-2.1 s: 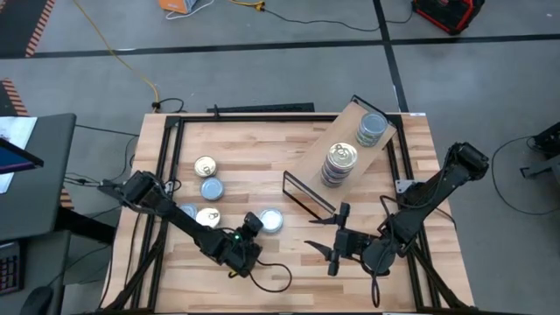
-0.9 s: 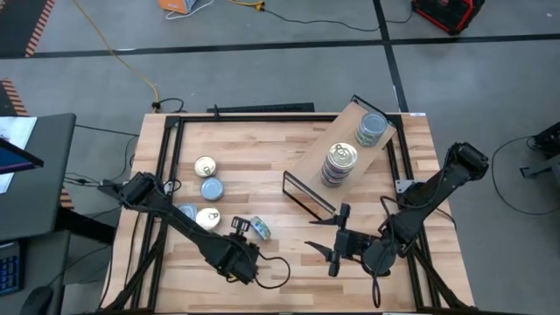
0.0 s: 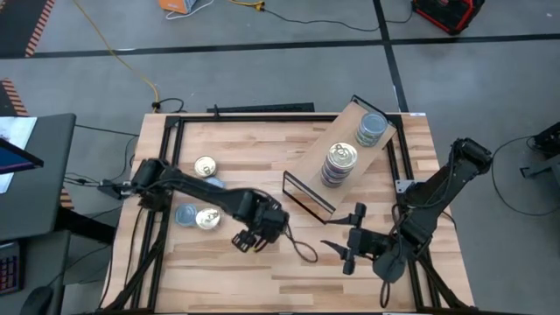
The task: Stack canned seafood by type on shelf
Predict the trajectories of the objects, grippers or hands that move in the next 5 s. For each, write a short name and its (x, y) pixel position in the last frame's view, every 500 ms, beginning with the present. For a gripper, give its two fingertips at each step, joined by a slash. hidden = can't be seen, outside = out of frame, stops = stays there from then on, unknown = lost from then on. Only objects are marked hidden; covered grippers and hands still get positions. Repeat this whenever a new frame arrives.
blue-green tuna can: hidden hidden hidden hidden (302, 202) (310, 192) (312, 190) (315, 187) (322, 178) (347, 141) (370, 119)
robot's left gripper: (266, 224)/(254, 238) (260, 224)/(248, 237) (254, 225)/(249, 231) (282, 214)/(278, 222) (302, 197)/(298, 206) (312, 183)/(309, 192) (314, 179)/(311, 189) (314, 179)/(311, 188) (311, 167)/(308, 185) (300, 193)/(293, 209) (322, 227)/(315, 237)
robot's right gripper: (321, 239)/(326, 219) (323, 231)/(329, 212) (325, 233)/(330, 213) (338, 228)/(346, 208) (336, 213)/(343, 192) (325, 197)/(332, 178) (317, 195)/(323, 174) (316, 196)/(321, 177) (322, 188)/(326, 175) (347, 146)/(353, 134) (372, 121)/(380, 114)

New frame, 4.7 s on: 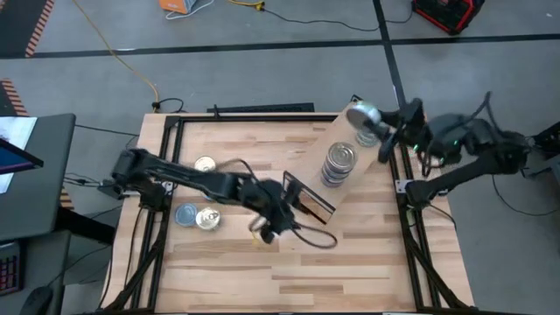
blue-green tuna can: (363, 116) (375, 121) (372, 122) (367, 124) (373, 126) (381, 121) stops
robot's left gripper: (308, 214)/(300, 226) (321, 234)/(315, 243) (298, 229)/(295, 237) (279, 213)/(278, 221) (278, 208)/(277, 217) (279, 209)/(277, 218) (278, 213)/(276, 222) stops
robot's right gripper: (363, 124)/(370, 115) (375, 125)/(382, 119) (371, 122)/(378, 118) (366, 123)/(372, 120) (376, 129)/(381, 126) (383, 122)/(388, 119) (382, 122)/(384, 121) (385, 116)/(386, 118) (384, 117)/(385, 120) (380, 117)/(384, 119) (378, 122)/(382, 123)

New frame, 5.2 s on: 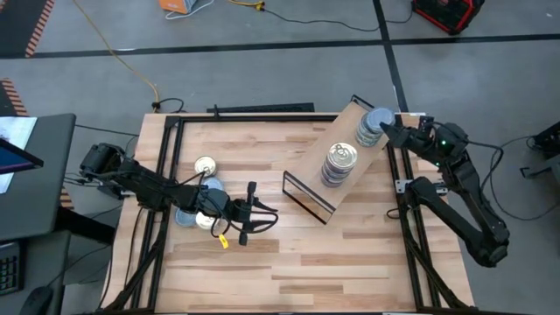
robot's left gripper: (277, 214)/(276, 222) (278, 213)/(276, 222) (278, 213)/(276, 222) (277, 214)/(276, 223) (277, 217)/(275, 226) (270, 218)/(267, 227) (268, 217)/(266, 226) (268, 217)/(266, 226) (262, 222)/(259, 231) (243, 208)/(243, 217) (227, 198)/(228, 205)
robot's right gripper: (379, 123)/(384, 124) (379, 123)/(385, 125) (372, 126)/(379, 128) (376, 128)/(383, 130) (376, 130)/(384, 132) (384, 132)/(392, 132) (374, 133)/(381, 132) (369, 134)/(378, 132) (372, 138)/(376, 132) (343, 167)/(344, 149) (333, 173)/(336, 151)

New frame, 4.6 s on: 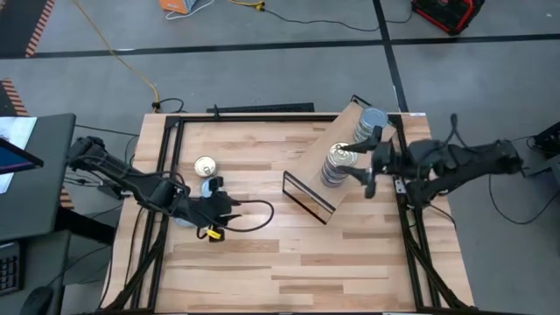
blue-green tuna can: (212, 189) hidden hidden hidden hidden (226, 198) (248, 211) (264, 223) (266, 227) (270, 218) (270, 221)
robot's left gripper: (242, 206)/(242, 215) (223, 195)/(225, 202) (210, 182)/(213, 189) (218, 185)/(219, 191) (249, 198)/(249, 206) (230, 189)/(232, 196) (249, 201)/(249, 208) (269, 221)/(267, 228) (263, 235)/(260, 242) (263, 227)/(261, 230) (261, 231)/(261, 231)
robot's right gripper: (337, 168)/(340, 149) (331, 179)/(335, 157) (315, 201)/(318, 179) (314, 206)/(317, 184) stops

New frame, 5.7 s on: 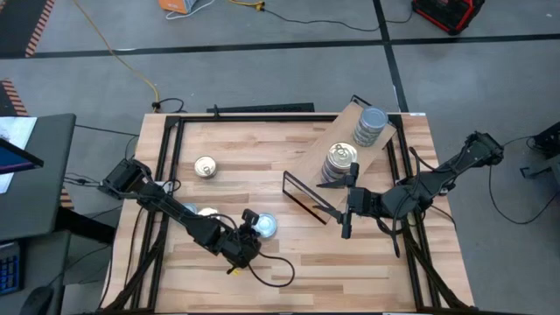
blue-green tuna can: (264, 226) (265, 225) (265, 224) (263, 226) (259, 230) (258, 232) (259, 232) hidden hidden hidden (277, 220)
robot's left gripper: (259, 235)/(259, 236) (258, 237)/(257, 240) (259, 229)/(255, 236) (254, 229)/(254, 229) (247, 235)/(247, 235) (246, 243)/(246, 243) (256, 244)/(252, 250) (266, 229)/(252, 239) (267, 228)/(253, 233) (265, 227)/(255, 231) (271, 225)/(265, 231)

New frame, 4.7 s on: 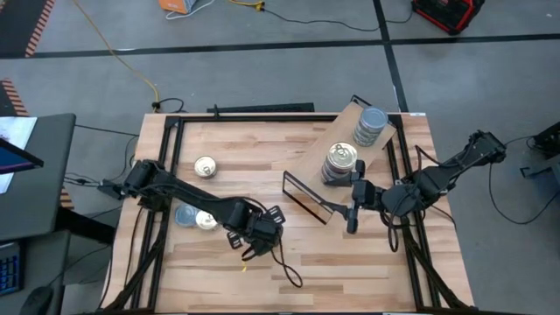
blue-green tuna can: hidden (277, 220) (297, 206) (308, 199) (312, 198) (311, 198) (308, 194) (311, 186) (331, 146) (359, 121) (380, 117)
robot's left gripper: (267, 228)/(260, 231) (275, 213)/(269, 220) (296, 191)/(293, 200) (306, 186)/(304, 196) (307, 186)/(305, 197) (307, 187)/(305, 198) (303, 184)/(301, 195) (296, 168)/(294, 193) (287, 203)/(280, 222) (279, 233)/(273, 251) (273, 239)/(267, 258)
robot's right gripper: (321, 203)/(325, 183) (325, 208)/(330, 188) (313, 209)/(318, 190) (308, 208)/(313, 188) (307, 205)/(313, 184) (307, 205)/(313, 183) (310, 205)/(315, 189) (313, 199)/(317, 185) (334, 155)/(339, 145) (361, 122)/(368, 118) (381, 117)/(388, 116)

